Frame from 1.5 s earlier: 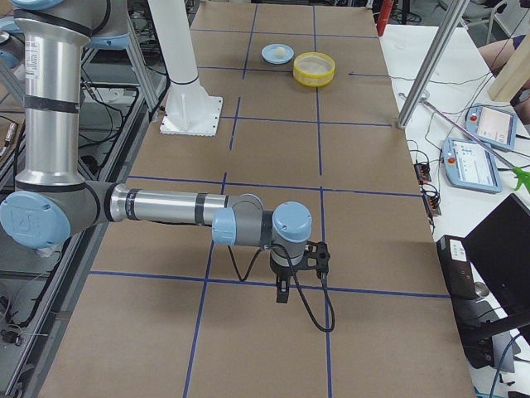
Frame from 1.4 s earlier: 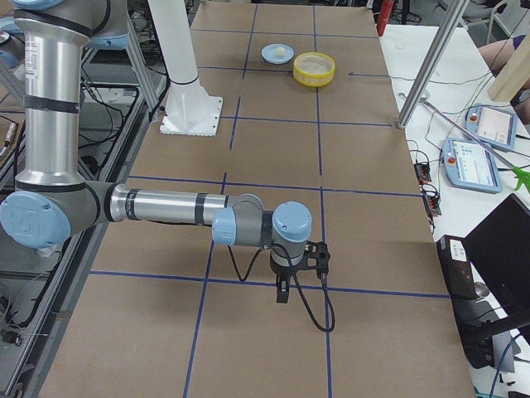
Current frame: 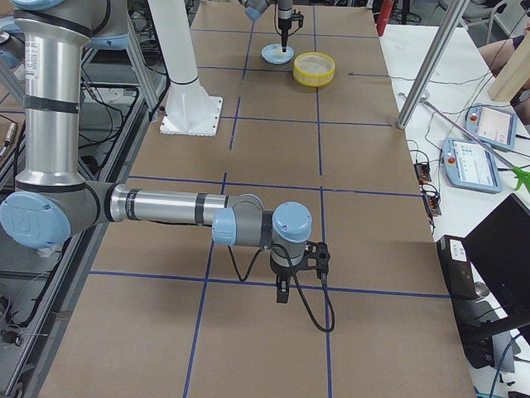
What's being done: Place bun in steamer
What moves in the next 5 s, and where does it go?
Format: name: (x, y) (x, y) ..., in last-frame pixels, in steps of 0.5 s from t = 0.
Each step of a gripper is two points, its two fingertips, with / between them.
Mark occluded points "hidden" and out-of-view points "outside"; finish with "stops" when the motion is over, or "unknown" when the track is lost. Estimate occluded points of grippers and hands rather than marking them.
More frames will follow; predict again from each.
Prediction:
white bun: (280, 52) (280, 52) (280, 52) (280, 52) (280, 52) (280, 52) (283, 52) (295, 53) (307, 54) (314, 56) (313, 60)
right gripper: (284, 52)/(284, 47) (281, 55)/(282, 50) (281, 56)/(282, 51) (281, 56)/(281, 52) (281, 56)/(281, 52) (281, 55)/(281, 51) (284, 54)/(284, 50) (296, 55)/(296, 51) (308, 56)/(308, 52) (315, 59)/(315, 54) (315, 62)/(315, 58)

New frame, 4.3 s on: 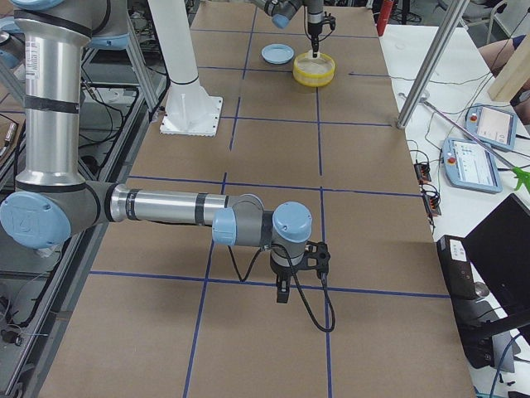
white bun: (314, 55) (313, 58) (312, 62) (311, 65) (309, 66) stops
right gripper: (316, 57)/(316, 53) (315, 61)/(315, 56) (314, 64)/(314, 60) (314, 68)/(314, 63) (317, 36)/(317, 31) (319, 12)/(319, 7) outside outside outside outside outside

